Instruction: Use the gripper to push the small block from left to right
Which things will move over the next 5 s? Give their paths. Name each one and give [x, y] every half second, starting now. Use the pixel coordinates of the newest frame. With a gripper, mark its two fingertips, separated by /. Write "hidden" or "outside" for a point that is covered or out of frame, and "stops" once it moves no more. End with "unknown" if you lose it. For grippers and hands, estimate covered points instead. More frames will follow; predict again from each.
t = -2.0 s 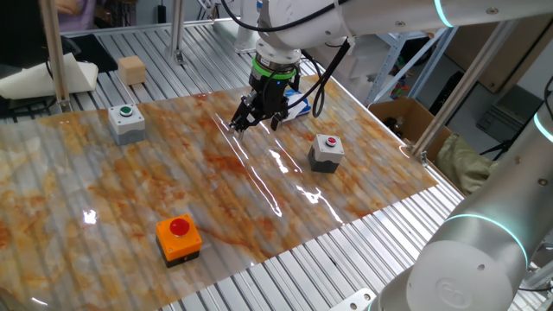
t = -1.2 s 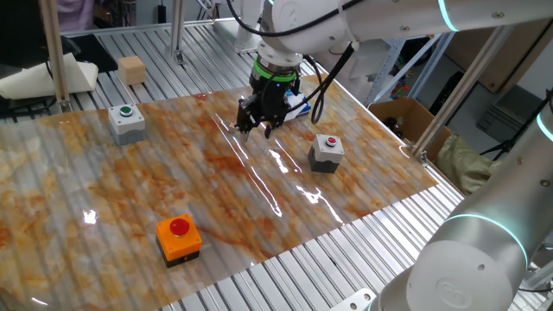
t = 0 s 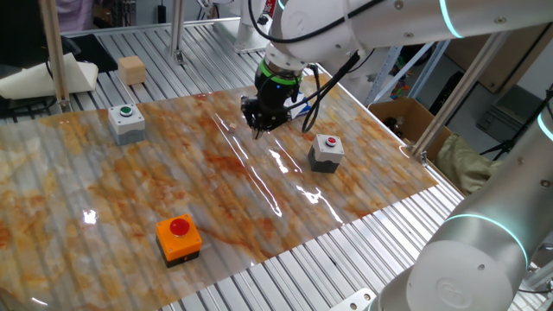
gripper: [254, 138]/[254, 138] [255, 131]/[255, 131] [252, 121]/[252, 121] [252, 114]/[252, 114] [253, 104]/[253, 104] [255, 106]/[255, 106] [257, 109]/[257, 109] stops

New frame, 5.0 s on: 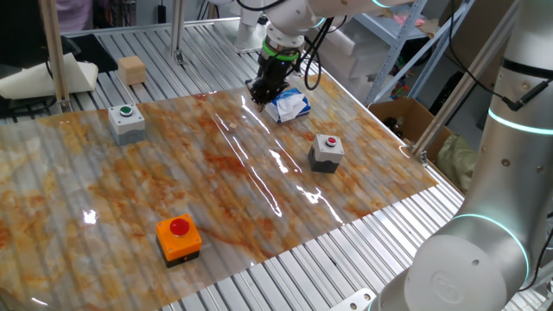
gripper: [258, 110]/[258, 110] [257, 110]/[257, 110] [258, 110]/[258, 110] [258, 110]/[258, 110] [258, 110]/[258, 110] [256, 102]/[256, 102] [253, 100]/[253, 100] [252, 106]/[252, 106] stops

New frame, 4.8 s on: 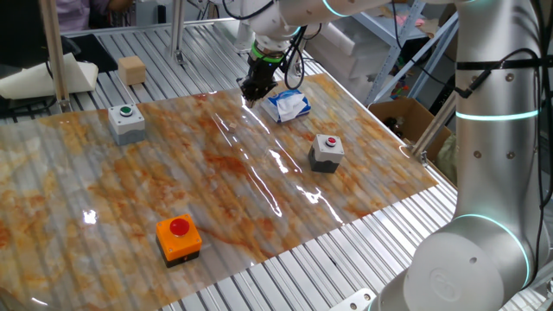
gripper: [249, 106]/[249, 106] [249, 106]/[249, 106] [249, 106]/[249, 106] [249, 107]/[249, 107] [245, 107]/[245, 107] [242, 112]/[242, 112] [238, 116]/[238, 116] [238, 117]/[238, 117] [238, 121]/[238, 121] [239, 125]/[239, 125] [240, 130]/[240, 130]

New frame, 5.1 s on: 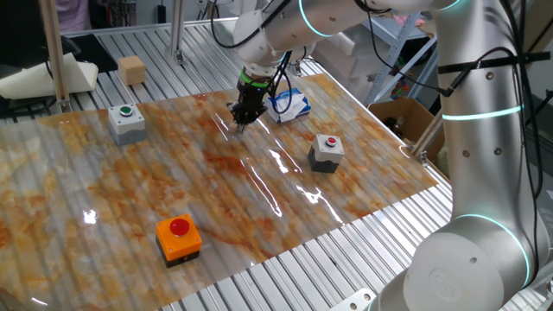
small wooden block: [232, 128] [231, 129] [230, 128] [229, 127] [229, 127] [229, 127] [229, 127] [229, 127] [227, 127] [225, 126] [222, 126]
gripper: [240, 130]/[240, 130] [237, 129]/[237, 129] [235, 126]/[235, 126] [234, 126]/[234, 126] [235, 123]/[235, 123] [237, 122]/[237, 122] [237, 121]/[237, 121] [236, 123]/[236, 123] [234, 124]/[234, 124] [232, 125]/[232, 125] [228, 125]/[228, 125]

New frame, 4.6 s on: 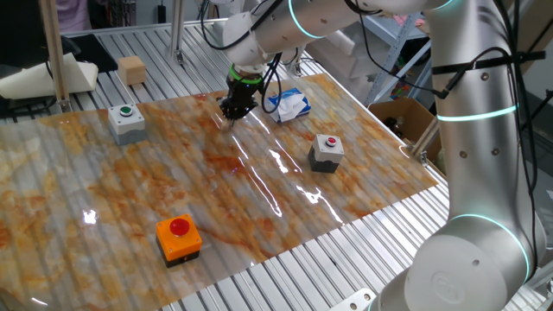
small wooden block: [225, 126] [221, 126] [217, 125] [213, 127] [209, 128] [207, 128] [205, 127] [202, 128] [199, 128] [195, 128] [192, 127]
gripper: [230, 125]/[230, 125] [227, 125]/[227, 125] [224, 126]/[224, 126] [219, 128]/[219, 128] [216, 130]/[216, 130] [215, 127]/[215, 127] [212, 126]/[212, 126] [209, 127]/[209, 127] [207, 129]/[207, 129] [204, 128]/[204, 128] [200, 130]/[200, 130]

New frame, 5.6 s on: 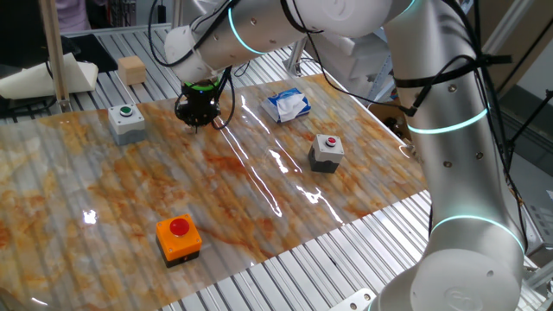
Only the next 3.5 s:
gripper: [195, 130]/[195, 130] [196, 128]/[196, 128] [198, 127]/[198, 127] [197, 127]/[197, 127] [193, 128]/[193, 128] [193, 128]/[193, 128] [198, 124]/[198, 124] [213, 113]/[213, 113]

